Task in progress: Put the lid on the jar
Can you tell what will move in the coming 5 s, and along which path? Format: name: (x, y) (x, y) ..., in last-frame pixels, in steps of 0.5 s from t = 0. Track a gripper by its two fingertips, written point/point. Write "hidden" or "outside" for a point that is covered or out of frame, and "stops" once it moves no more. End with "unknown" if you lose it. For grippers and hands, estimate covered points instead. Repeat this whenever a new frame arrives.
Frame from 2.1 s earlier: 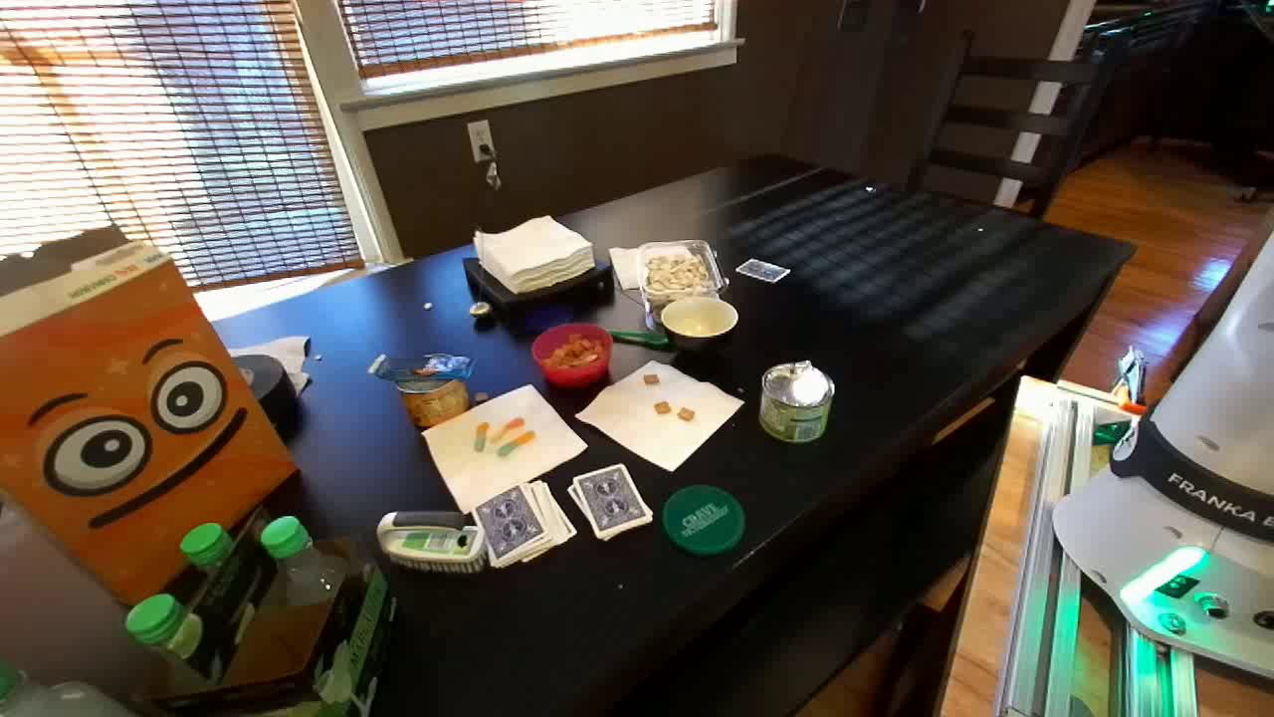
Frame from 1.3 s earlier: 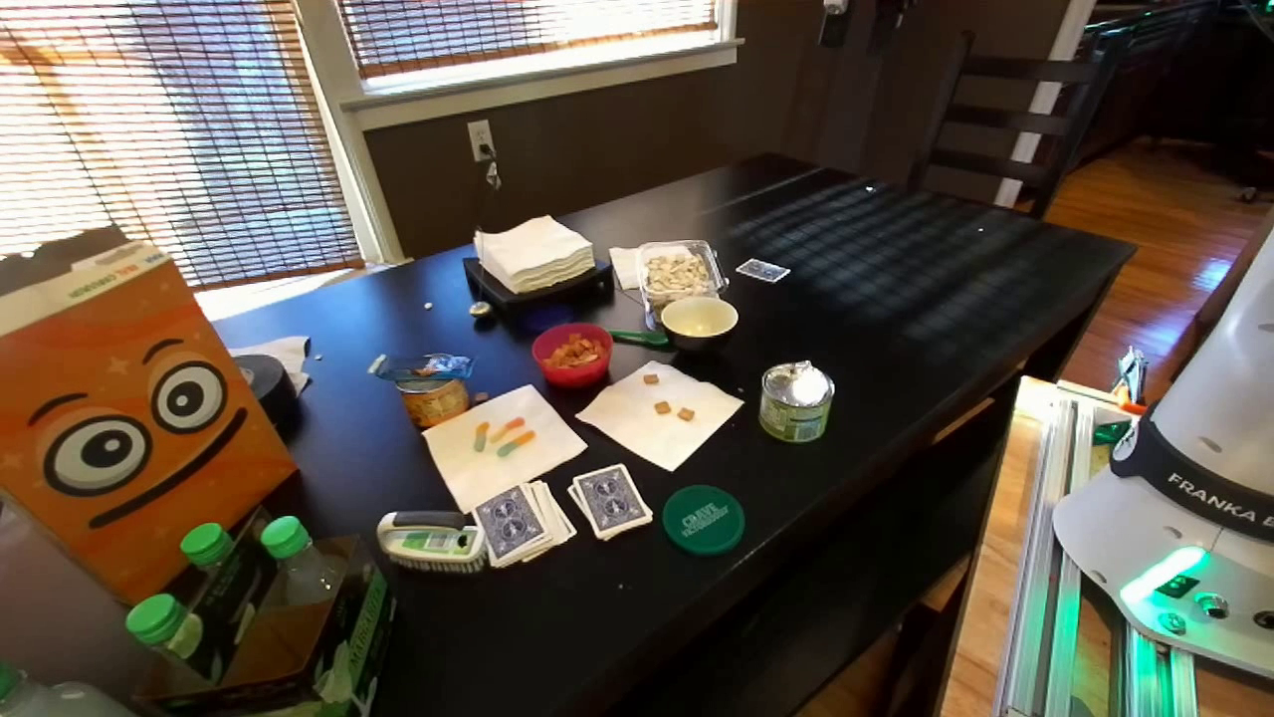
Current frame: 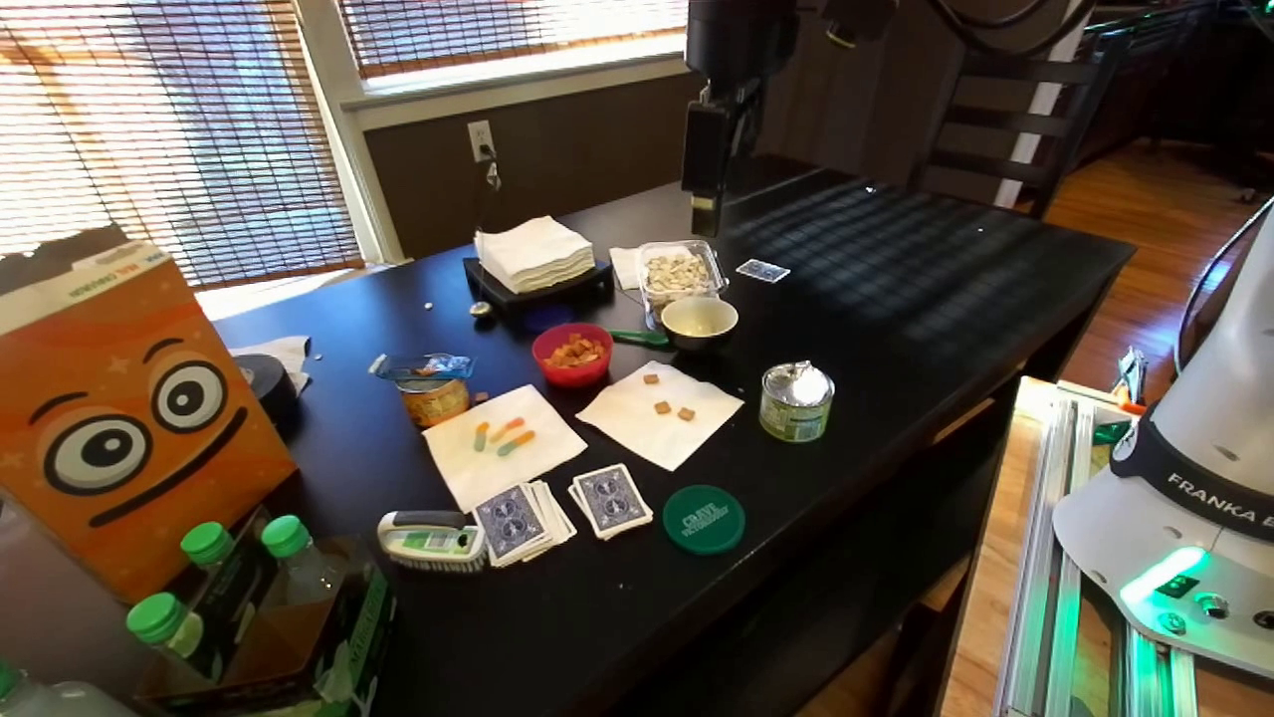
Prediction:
gripper: (731, 189)/(704, 229) (721, 198)/(703, 241) (661, 300)/(677, 360) (635, 405)/(679, 468) (658, 462)/(712, 519) (659, 464)/(713, 522) (681, 475)/(716, 535) (705, 494)/(708, 556) (725, 500)/(705, 560) (739, 492)/(709, 548) (736, 485)/(698, 535)

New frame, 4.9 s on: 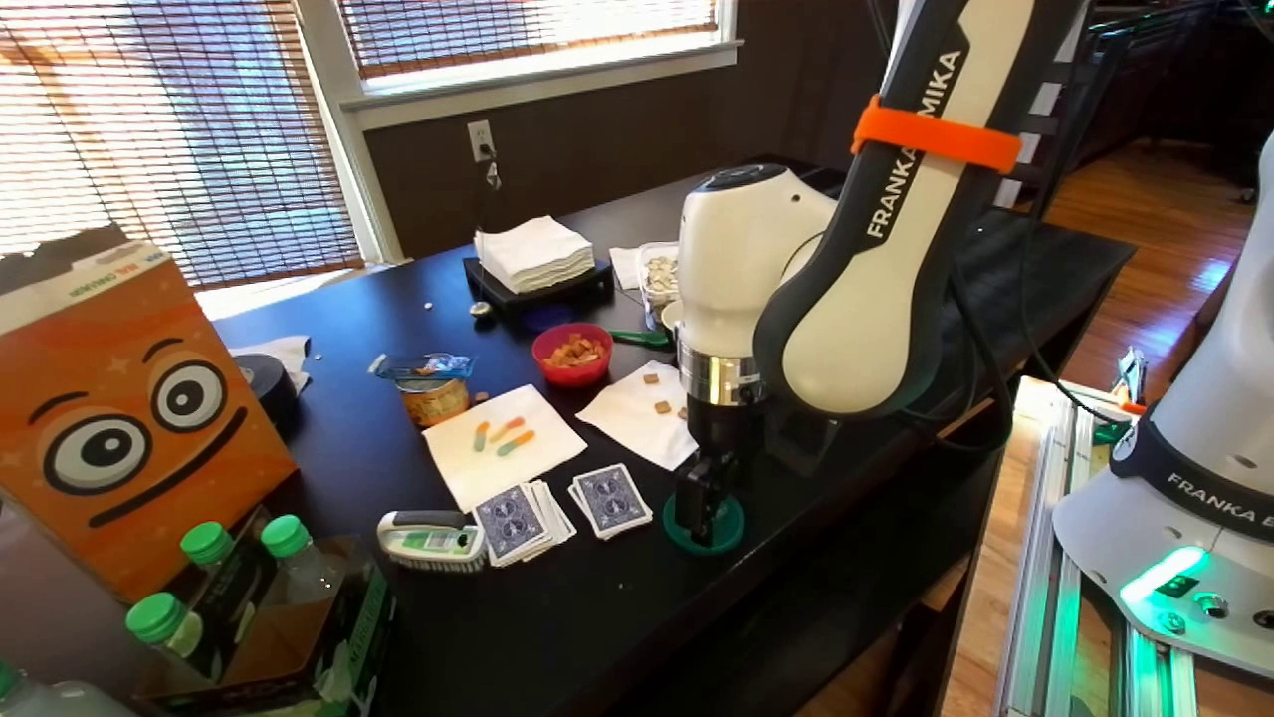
green round lid: (703, 520) (703, 520) (703, 520) (702, 521) (696, 525) (674, 536) (649, 546) stops
gripper: (737, 487)/(700, 539) (730, 480)/(691, 528) (725, 490)/(685, 539) (720, 493)/(680, 542) (715, 497)/(681, 537) (702, 508)/(690, 522) (701, 516)/(701, 517) (693, 500)/(680, 514) (676, 482)/(639, 523) (668, 475)/(617, 526) (666, 496)/(608, 547)

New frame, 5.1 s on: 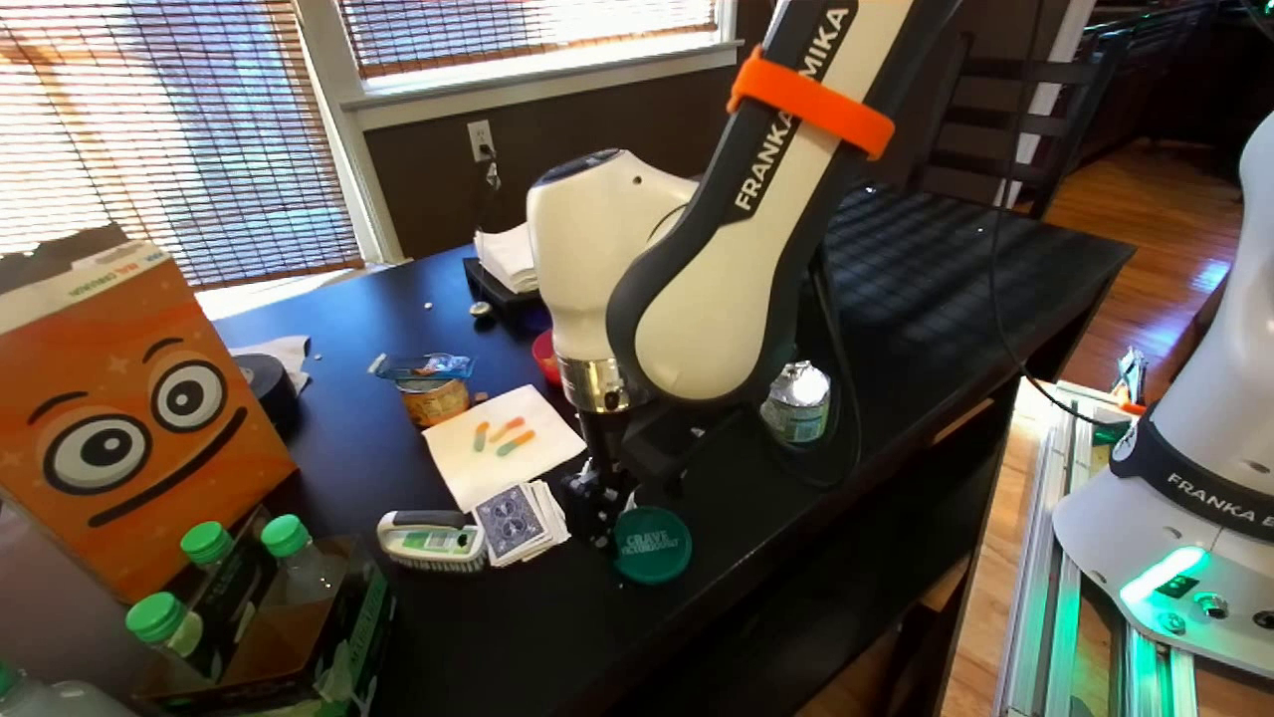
green round lid: (649, 546) (649, 546) (652, 543) (655, 540) (658, 537) (659, 531) (662, 523) (675, 515) (694, 504) (718, 483) (748, 445)
gripper: (669, 498)/(611, 549) (678, 508)/(614, 557) (676, 509)/(608, 556) (679, 510)/(613, 556) (670, 517)/(615, 556) (643, 532)/(621, 548) (633, 538)/(630, 541) (647, 527)/(644, 529) (665, 511)/(662, 514) (690, 487)/(686, 489) (718, 453)/(714, 456)

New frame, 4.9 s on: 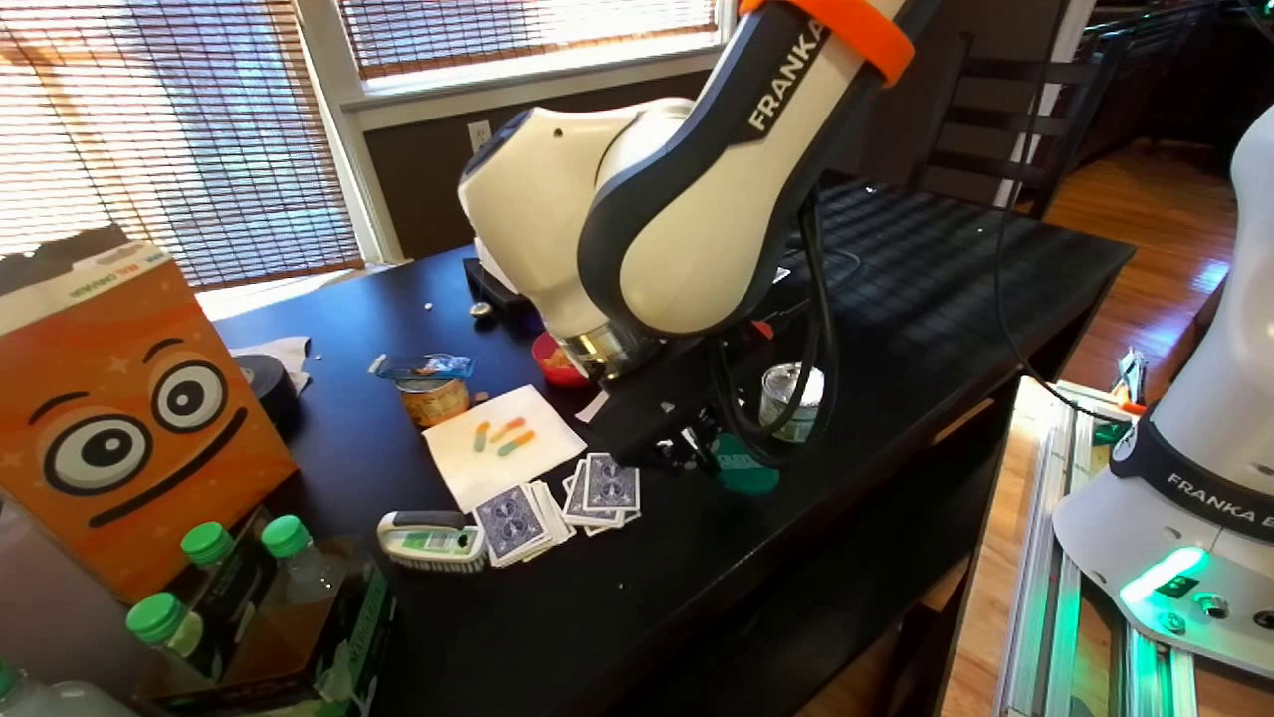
green round lid: (739, 460) (772, 404) (777, 382) (778, 374) (787, 370) (800, 364) (810, 364) (794, 364) (788, 364) (792, 368) (794, 374)
gripper: (709, 465)/(705, 467) (740, 408)/(737, 411) (747, 376)/(744, 378) (747, 376)/(743, 379) (753, 374)/(750, 376) (767, 361)/(764, 364) (778, 366)/(775, 368) (763, 368)/(759, 370) (763, 369)/(760, 371) (763, 374)/(760, 376) (765, 380)/(762, 382)

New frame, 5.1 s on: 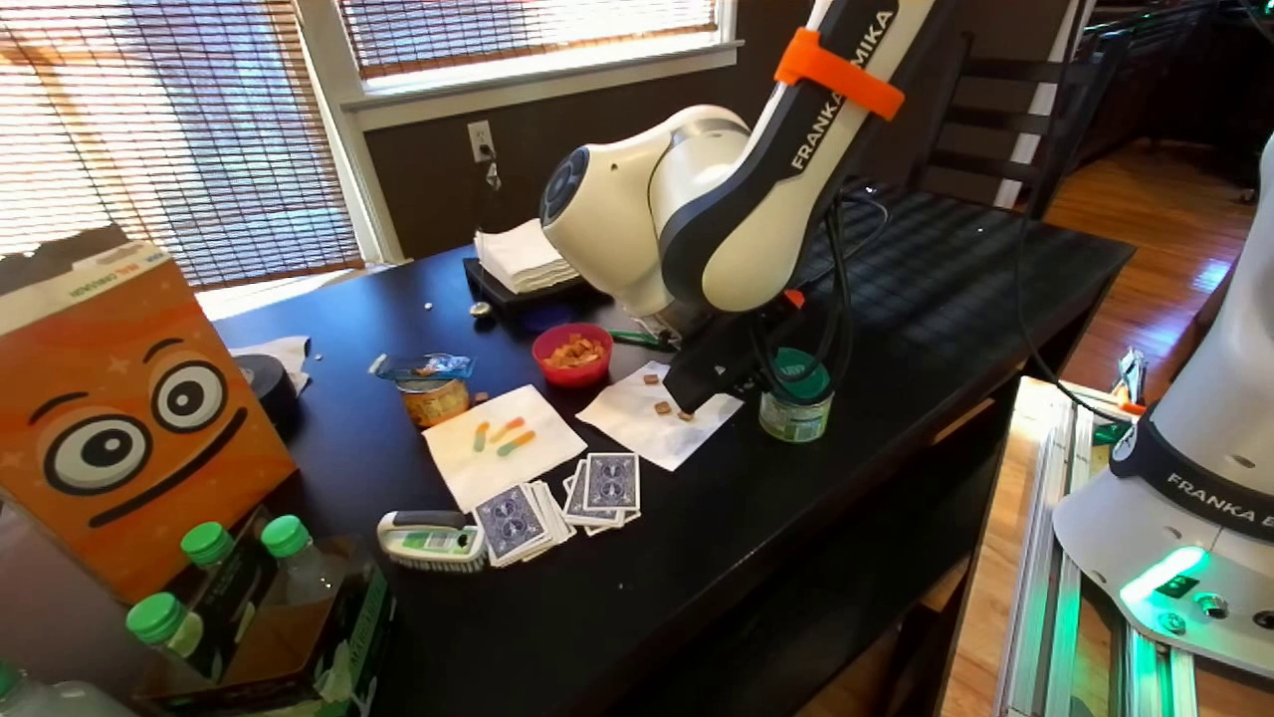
gripper: (765, 381)/(762, 383) (766, 383)/(763, 385) (770, 387)/(768, 389) (774, 385)/(766, 392) (786, 372)/(747, 403) (803, 347)/(741, 388) (840, 334)/(771, 362) (834, 306)/(764, 326) (837, 286)/(769, 308) (847, 265)/(787, 289) (880, 248)/(821, 275)

